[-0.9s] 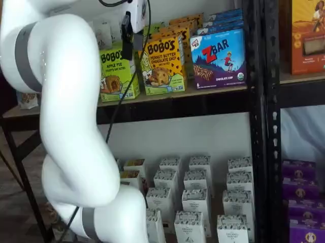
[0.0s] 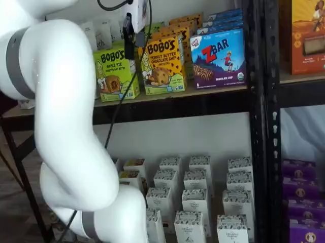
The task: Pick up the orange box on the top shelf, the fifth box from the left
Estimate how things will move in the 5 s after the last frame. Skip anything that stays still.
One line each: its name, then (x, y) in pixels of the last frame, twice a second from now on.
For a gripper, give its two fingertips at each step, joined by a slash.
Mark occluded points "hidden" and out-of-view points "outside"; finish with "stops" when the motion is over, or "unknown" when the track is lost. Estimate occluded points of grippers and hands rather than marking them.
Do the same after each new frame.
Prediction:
gripper: (131, 57)/(141, 45) (138, 48)/(146, 33) (144, 46)/(152, 31) (145, 49)/(153, 33) (147, 52)/(154, 36) (151, 56)/(157, 40) (153, 59)/(159, 44) (153, 59)/(160, 45) (153, 59)/(160, 46) (153, 60)/(160, 48) (153, 62)/(159, 50)

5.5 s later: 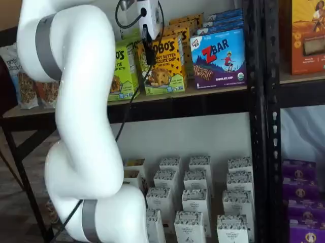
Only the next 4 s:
orange Bobo's peanut butter chocolate chip box: (162, 65) (161, 65) (161, 65) (160, 65) (159, 65) (156, 63) (154, 62) (151, 61) (149, 63)
gripper: (153, 62)/(159, 51) (154, 61)/(158, 53) (154, 61)/(158, 53) (154, 61)/(158, 54) (154, 59)/(156, 56) (154, 58)/(155, 55) (147, 55)/(149, 52) (145, 55)/(147, 52) (142, 58)/(144, 54)

